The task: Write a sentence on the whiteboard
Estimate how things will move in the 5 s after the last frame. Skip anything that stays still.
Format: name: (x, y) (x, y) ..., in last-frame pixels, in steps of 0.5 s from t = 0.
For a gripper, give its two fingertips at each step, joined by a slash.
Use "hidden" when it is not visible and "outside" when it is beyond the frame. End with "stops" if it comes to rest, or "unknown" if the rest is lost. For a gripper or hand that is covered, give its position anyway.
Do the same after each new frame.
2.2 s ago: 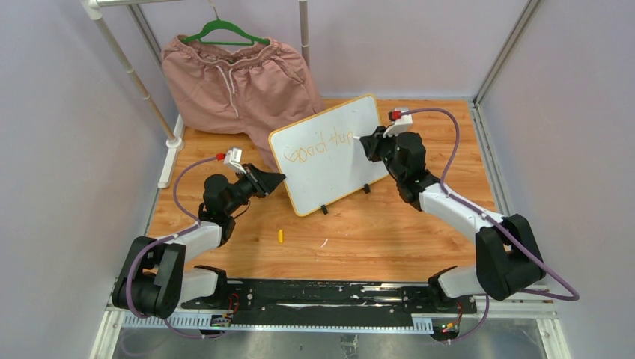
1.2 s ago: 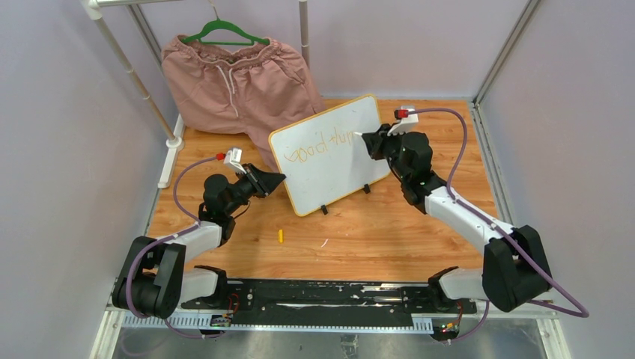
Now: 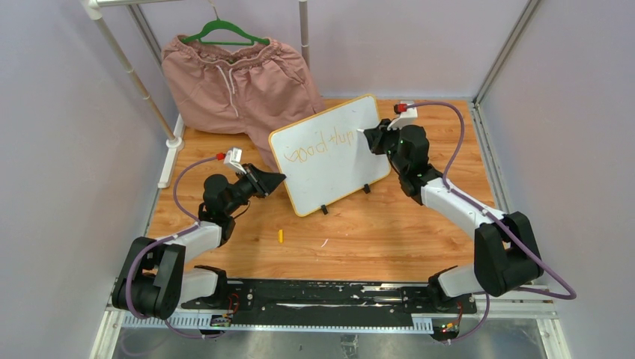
robot's right gripper: (366, 130)/(368, 130) (364, 132)/(366, 132) (366, 136)/(367, 136) (367, 135)/(368, 134) (368, 132)/(369, 132) (367, 129)/(369, 129) (367, 130)/(369, 130) (367, 139)/(369, 139) (356, 145)/(358, 145) (374, 132)/(376, 132) (372, 127)/(374, 127)

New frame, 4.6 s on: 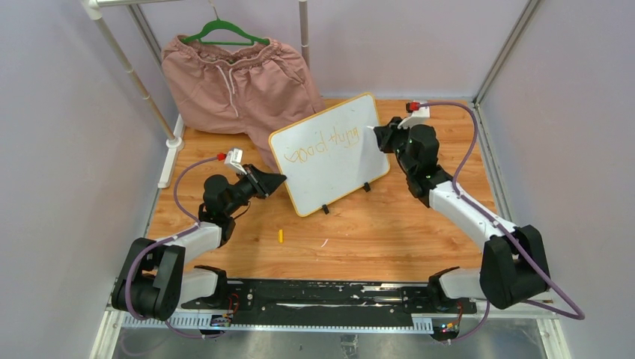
white marker pen: (381, 131) (379, 129) (377, 126) (375, 126) (374, 127) (373, 129) (376, 131) (376, 135) (375, 135) (363, 134) (352, 132)
robot's right gripper: (376, 128)/(378, 128) (372, 125)/(374, 125) (371, 123)/(373, 123) (371, 123)/(373, 123) (368, 124)/(369, 124) (369, 128)/(371, 128) (373, 128)/(374, 128) (374, 133)/(375, 133) (368, 136)/(369, 136) (362, 131)/(364, 131) (349, 129)/(350, 129)

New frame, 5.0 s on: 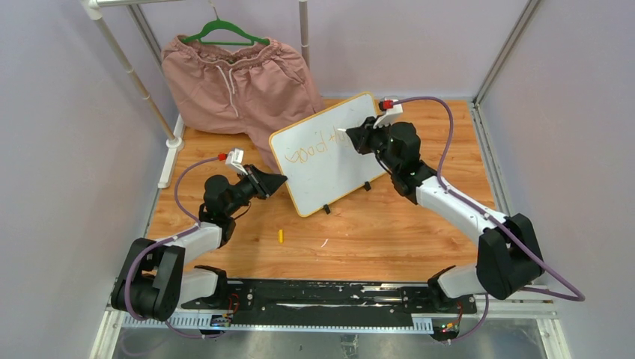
white marker pen: (352, 132) (355, 133) (356, 131) (357, 130) (356, 131) (359, 132) (358, 150) (332, 181) (320, 181) (317, 183) (315, 185)
robot's right gripper: (349, 129)/(351, 129) (351, 130)/(353, 130) (354, 127)/(355, 127) (352, 128)/(354, 128) (351, 128)/(353, 128) (353, 127)/(355, 127) (354, 153)/(356, 152) (325, 180)/(327, 179) (311, 180)/(313, 179) (315, 177)/(316, 176) (309, 182)/(310, 181)

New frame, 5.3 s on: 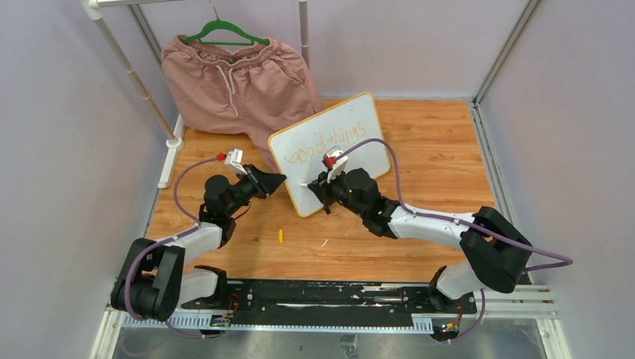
white marker pen: (315, 186) (320, 191) (330, 186) (327, 185) (323, 185) (326, 188) (329, 186) (326, 181) (323, 183) (335, 174) (332, 175)
robot's right gripper: (309, 184)/(311, 182) (316, 189)/(317, 187) (325, 183)/(327, 181) (321, 182)/(322, 181) (317, 182)/(319, 181) (321, 187)/(323, 186) (325, 181)/(326, 180) (321, 177)/(323, 176) (316, 182)/(318, 181) (334, 168)/(336, 167) (327, 173)/(328, 172)

